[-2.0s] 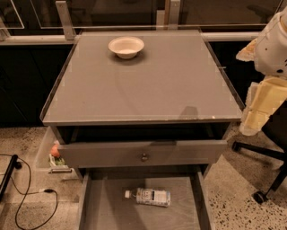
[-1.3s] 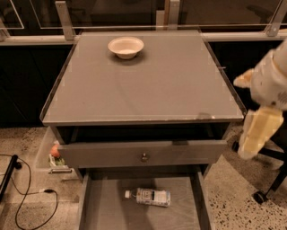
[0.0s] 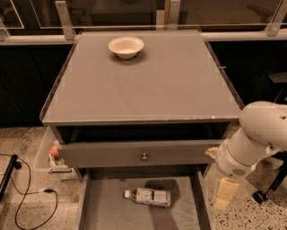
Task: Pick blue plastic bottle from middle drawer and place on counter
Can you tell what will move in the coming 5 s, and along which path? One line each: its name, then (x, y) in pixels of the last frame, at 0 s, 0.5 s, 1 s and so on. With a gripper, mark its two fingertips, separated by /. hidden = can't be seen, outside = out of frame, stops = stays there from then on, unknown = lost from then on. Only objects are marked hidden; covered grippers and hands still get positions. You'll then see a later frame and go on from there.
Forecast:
robot gripper: (206, 152)/(219, 209) (207, 157)/(219, 214) (203, 169)/(211, 223) (197, 179)/(201, 228) (194, 177)/(196, 228) (184, 170)/(183, 222) (174, 167)/(174, 217) (170, 169)/(173, 216) (168, 171)/(171, 217) (165, 173)/(168, 218) (162, 175)/(165, 220)

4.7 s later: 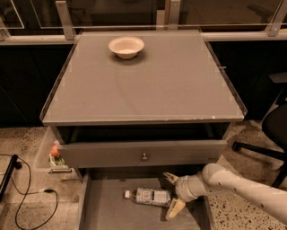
blue plastic bottle: (149, 197) (149, 197) (149, 197) (149, 196) (148, 197) (152, 200) (157, 203) (168, 201) (171, 200) (172, 194) (176, 175)
robot gripper: (164, 173)/(167, 219) (161, 175)/(165, 221) (159, 181)/(161, 215) (158, 187)/(158, 208) (157, 188)/(158, 207) (161, 190)/(162, 210) (165, 193)/(167, 214) (177, 189)/(179, 214) (180, 188)/(183, 214) (181, 181)/(185, 207) (187, 161)/(191, 188)

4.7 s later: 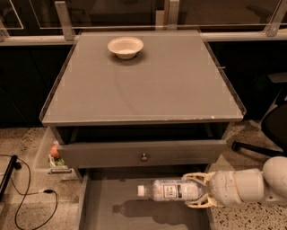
blue plastic bottle: (172, 190) (179, 167) (191, 144) (189, 133) (183, 113) (176, 93) (172, 84) (167, 79) (165, 79) (164, 81) (164, 82)
robot gripper: (182, 178)/(185, 204) (189, 153)/(194, 181) (202, 128)/(206, 159) (199, 118)/(204, 148) (193, 98)/(198, 126) (185, 79)/(190, 104) (182, 73)/(184, 97) (180, 71)/(179, 93) (178, 73)/(175, 94) (178, 76)/(174, 95) (178, 77)/(173, 96)

